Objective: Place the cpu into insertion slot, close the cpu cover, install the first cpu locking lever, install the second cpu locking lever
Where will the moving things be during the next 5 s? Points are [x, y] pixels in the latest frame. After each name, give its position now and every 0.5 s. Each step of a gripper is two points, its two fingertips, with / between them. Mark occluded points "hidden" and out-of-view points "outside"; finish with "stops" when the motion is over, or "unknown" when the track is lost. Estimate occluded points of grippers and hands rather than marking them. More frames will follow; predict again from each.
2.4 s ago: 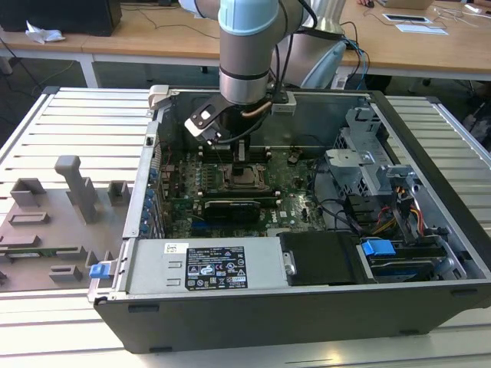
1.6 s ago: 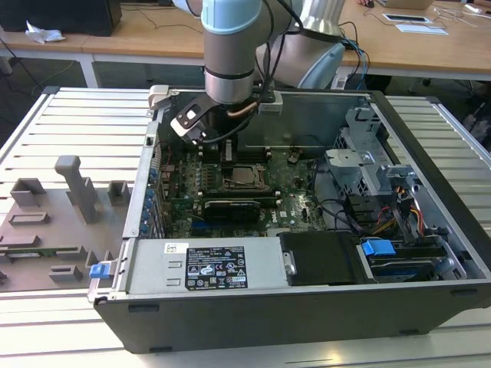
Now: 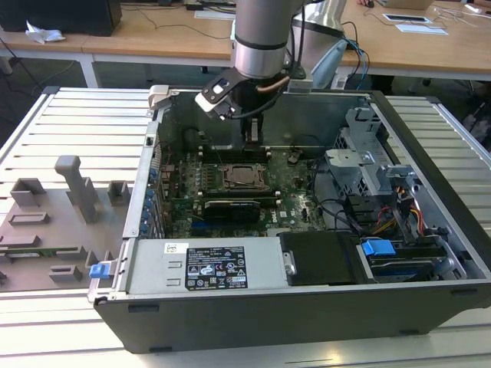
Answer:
gripper: [247, 156]/[247, 156] [248, 151]/[248, 151] [248, 149]/[248, 149] stops

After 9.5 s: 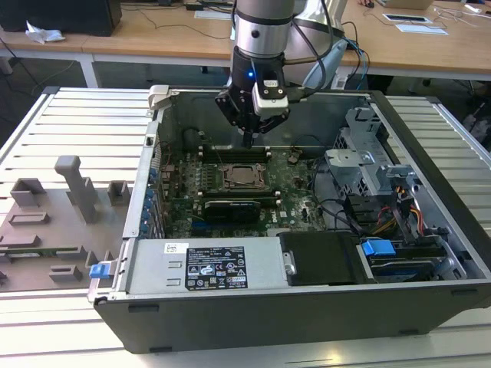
gripper: [248, 146]/[248, 146] [248, 147]/[248, 146] [248, 147]/[248, 147] [248, 147]/[248, 147] [248, 147]/[248, 147] [248, 147]/[248, 147] [248, 147]/[248, 147] [248, 147]/[248, 147] [249, 147]/[248, 147] [247, 147]/[247, 147] [236, 147]/[236, 147]

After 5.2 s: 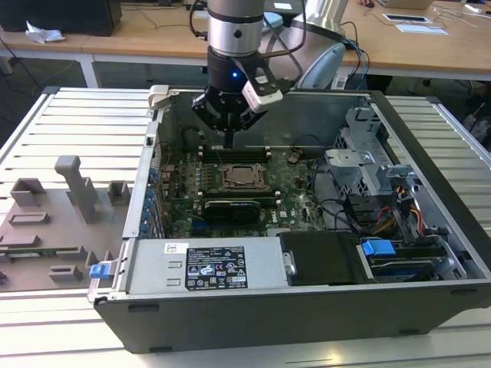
metal cpu locking lever: [219, 156] [219, 156] [219, 156] [219, 156] [219, 156] [223, 153] [232, 154] [237, 156] stops
gripper: [231, 147]/[230, 147] [218, 146]/[218, 146] [212, 143]/[211, 143] [206, 140]/[206, 140] [206, 142]/[206, 142] [218, 142]/[218, 142] [227, 142]/[227, 142] [227, 142]/[227, 142] [227, 147]/[227, 147] [227, 152]/[227, 152] [229, 155]/[229, 155]

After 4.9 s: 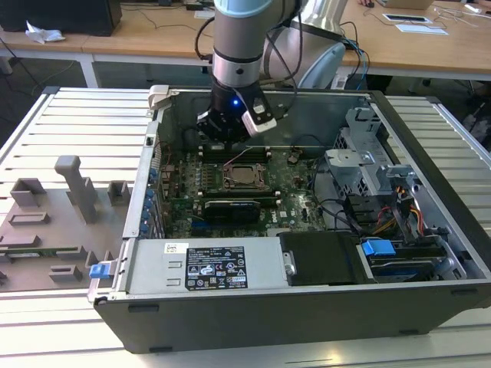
metal cpu locking lever: [237, 156] [238, 158] [239, 161] stops
gripper: [228, 155]/[227, 155] [233, 158]/[233, 158] [239, 160]/[239, 160] [243, 160]/[243, 160] [246, 161]/[246, 161] [247, 162]/[246, 162] [247, 164]/[246, 164] [247, 164]/[247, 164] [248, 164]/[248, 164] stops

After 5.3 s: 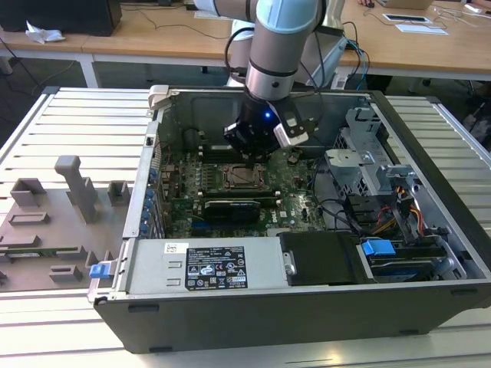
gripper: [250, 166]/[250, 166] [251, 173]/[250, 173] [251, 171]/[251, 171] [252, 163]/[252, 163] [254, 147]/[253, 147] [255, 140]/[254, 140] stops

